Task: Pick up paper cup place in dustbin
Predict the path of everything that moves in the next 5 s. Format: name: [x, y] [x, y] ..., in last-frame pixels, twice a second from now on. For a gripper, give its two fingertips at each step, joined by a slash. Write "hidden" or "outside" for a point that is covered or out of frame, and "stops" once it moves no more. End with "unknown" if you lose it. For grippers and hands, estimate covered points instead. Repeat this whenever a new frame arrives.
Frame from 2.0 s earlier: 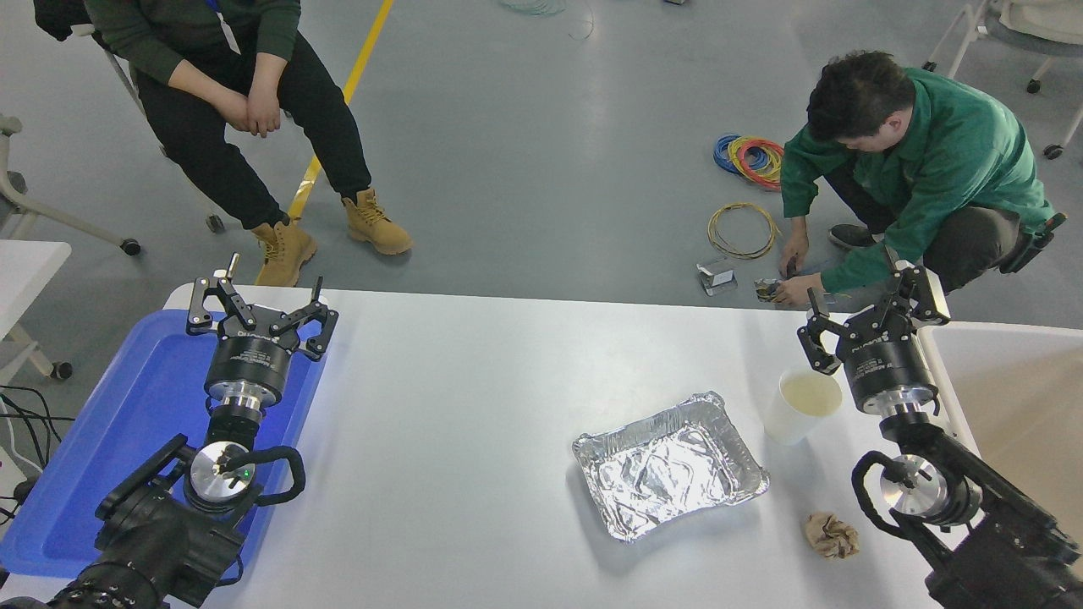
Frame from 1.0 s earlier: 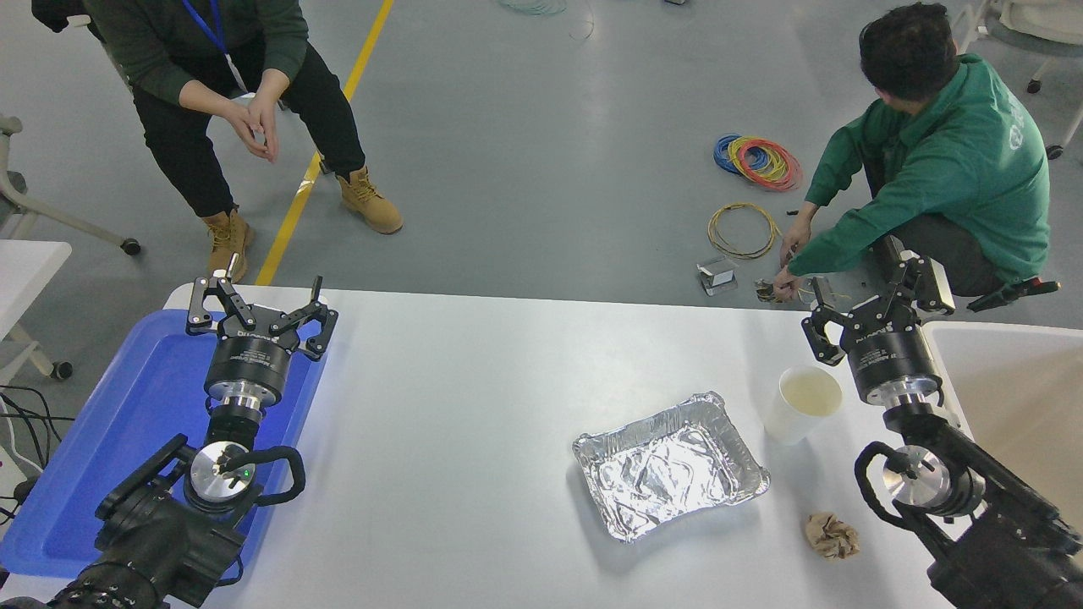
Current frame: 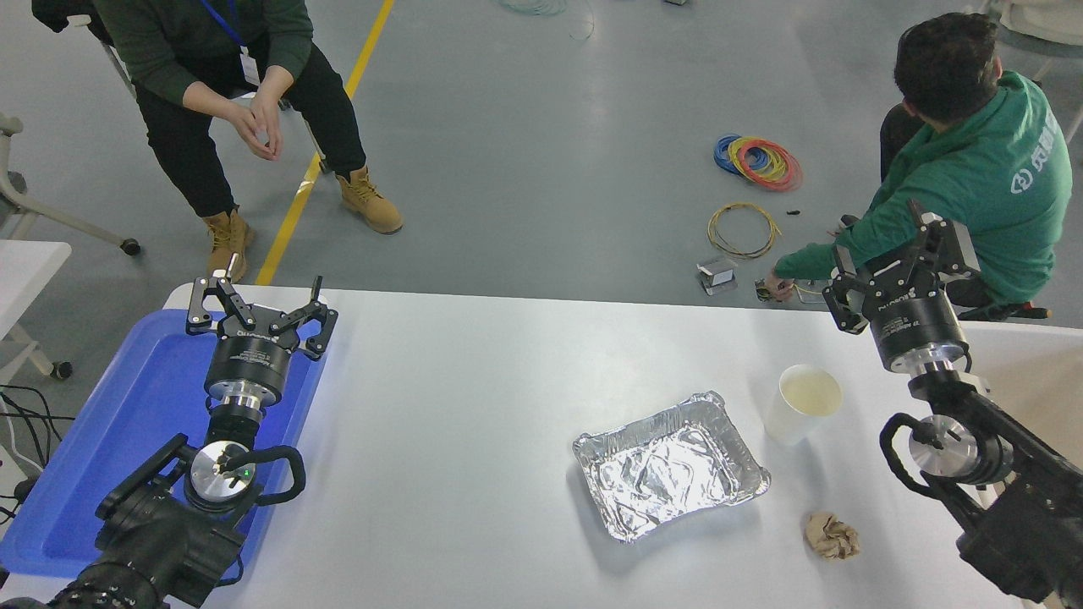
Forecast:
robot's right gripper: [905, 196]/[840, 241] [903, 152]/[859, 211] [909, 152]/[910, 213] [931, 241]/[987, 283] [918, 255]/[996, 277] [867, 291]/[944, 304] [836, 347]/[907, 358] [799, 388]/[864, 396] [800, 393]/[863, 399] [818, 403]/[837, 404] [825, 412]/[825, 412]

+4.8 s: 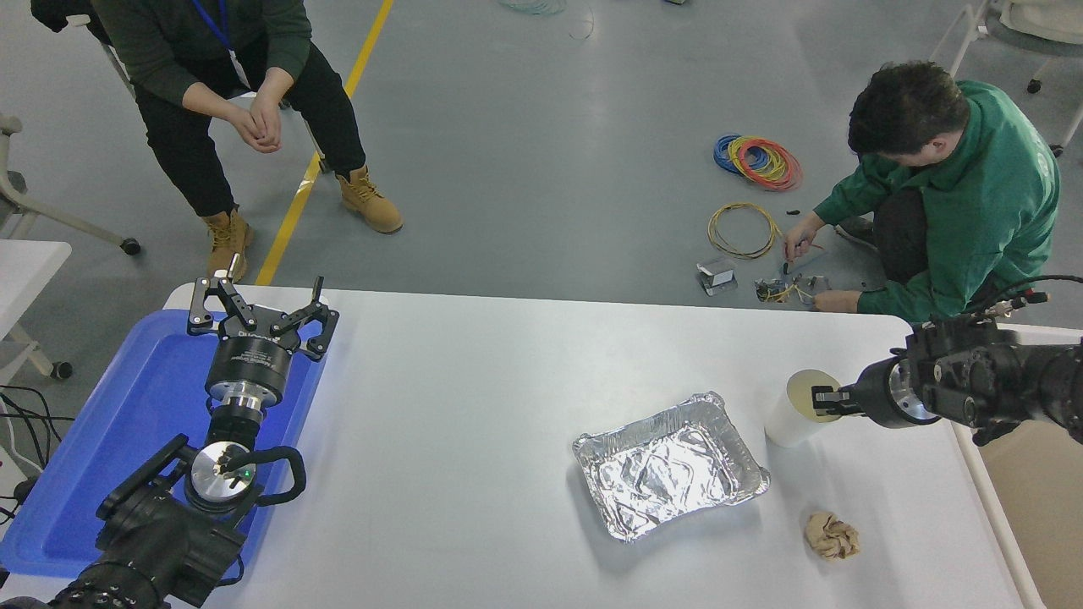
white paper cup: [804, 406] [800, 406] [822, 355] [885, 248] [925, 188] [969, 192] [1056, 254] hidden hidden hidden hidden
robot's right gripper: [827, 410]/[827, 410] [822, 409]/[822, 409] [843, 357]/[843, 357] [911, 249]/[911, 249] [960, 181]/[960, 181] [994, 195]/[994, 195] outside outside outside outside outside

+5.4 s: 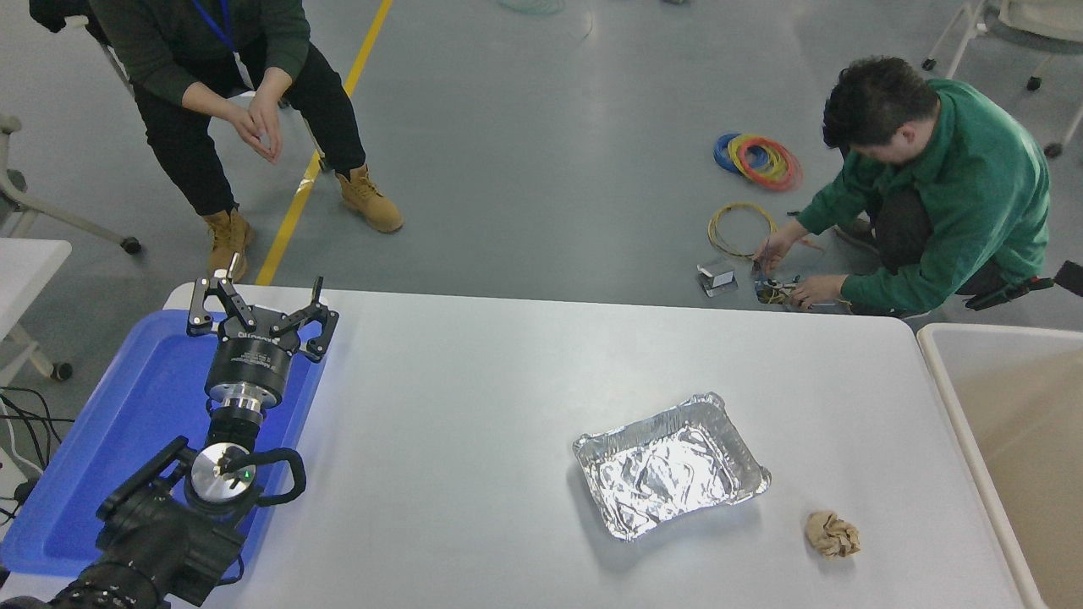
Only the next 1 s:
robot's right gripper: [1075, 265]/outside [939, 168]/[1021, 182] [853, 253]/[937, 260]

